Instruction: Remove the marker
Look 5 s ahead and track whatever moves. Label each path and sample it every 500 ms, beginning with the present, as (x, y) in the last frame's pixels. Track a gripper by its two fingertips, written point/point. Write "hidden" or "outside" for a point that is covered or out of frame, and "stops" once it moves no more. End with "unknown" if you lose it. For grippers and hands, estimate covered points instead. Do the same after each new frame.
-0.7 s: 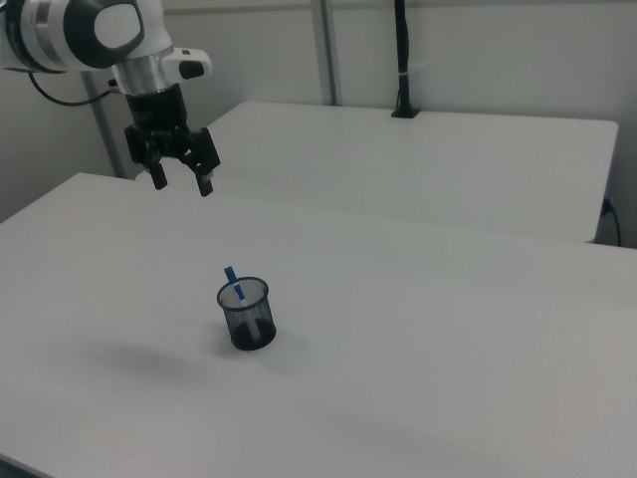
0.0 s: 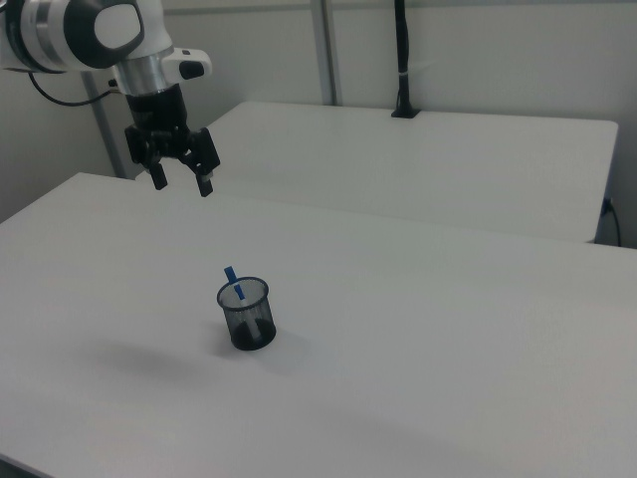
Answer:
blue and white marker: (243, 303) (243, 303) (243, 303) (243, 303) (241, 304) (236, 304) (233, 286) (230, 268) (221, 251) (160, 246) (137, 277)
gripper: (207, 194)/(166, 188) (210, 201)/(163, 200) (231, 230)/(180, 235) (244, 266)/(205, 272) (244, 273)/(217, 277) (237, 278)/(227, 279) (237, 276)/(228, 277) (242, 249)/(233, 251) (224, 218)/(214, 219) (162, 216)/(154, 216) (142, 249)/(134, 249)

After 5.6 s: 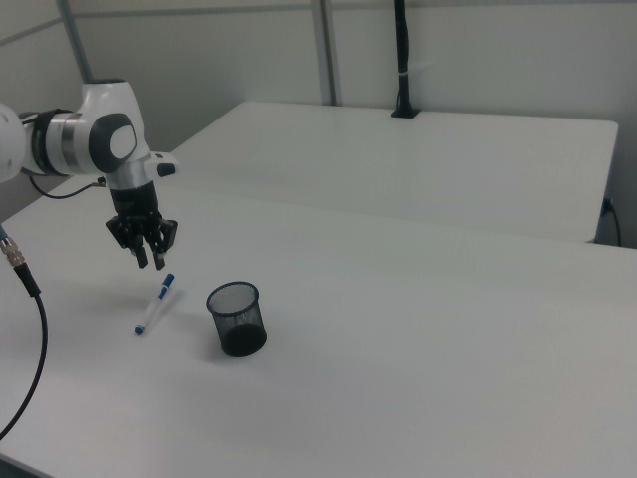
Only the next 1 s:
blue and white marker: (154, 304) (187, 310) (212, 313)
gripper: (160, 268)/(147, 267) (186, 242)/(147, 241) (196, 202)/(156, 198)

